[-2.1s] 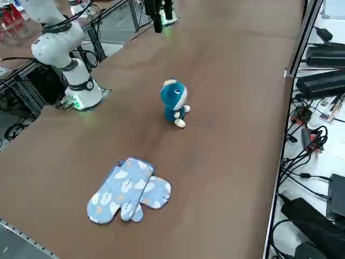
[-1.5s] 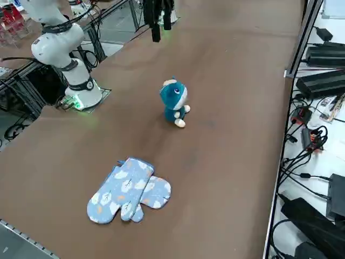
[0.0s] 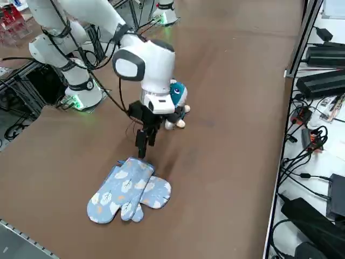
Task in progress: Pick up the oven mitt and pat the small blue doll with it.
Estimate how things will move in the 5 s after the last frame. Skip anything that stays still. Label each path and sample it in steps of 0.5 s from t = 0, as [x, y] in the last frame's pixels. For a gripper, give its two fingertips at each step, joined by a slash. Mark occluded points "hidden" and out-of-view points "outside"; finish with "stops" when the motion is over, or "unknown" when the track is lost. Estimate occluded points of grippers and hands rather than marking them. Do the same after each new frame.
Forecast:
blue patterned oven mitt: [121, 191] [121, 191] [121, 191] [121, 191] [122, 192] [122, 193] [126, 185] [139, 153] [153, 120] [161, 108] [169, 103]
gripper: [141, 158]/[151, 146] [137, 168]/[148, 159] [138, 170]/[148, 161] [134, 172]/[143, 164] [130, 173]/[138, 168] [133, 172]/[133, 172] [134, 170]/[134, 170] [142, 142]/[143, 141] [152, 104]/[152, 103] [157, 91]/[158, 90] [163, 90]/[164, 90]

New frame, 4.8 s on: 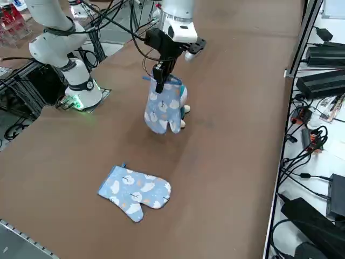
blue patterned oven mitt: [163, 105] [174, 102] [178, 101] [173, 101] [168, 101] [169, 102] [177, 104] [185, 106] [160, 129] [138, 158] [117, 188]
gripper: [159, 91]/[160, 90] [170, 88]/[170, 88] [183, 89]/[184, 89] [182, 97]/[183, 97] [165, 92]/[165, 92] [169, 86]/[170, 86] [178, 89]/[178, 88] [183, 93]/[184, 93] [159, 112]/[160, 111] [133, 143]/[134, 142] [114, 173]/[114, 173]

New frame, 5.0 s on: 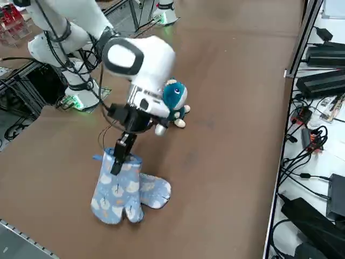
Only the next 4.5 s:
blue patterned oven mitt: [117, 188] [117, 193] [118, 195] [121, 195] stops
gripper: [114, 173]/[114, 173] [114, 177]/[115, 176] [129, 173]/[129, 172] [133, 173]/[134, 170] [147, 163]/[149, 155] [161, 140]/[166, 130] [167, 98]/[176, 87] [171, 60]/[181, 46] [166, 33]/[176, 22] [162, 34]/[172, 22]

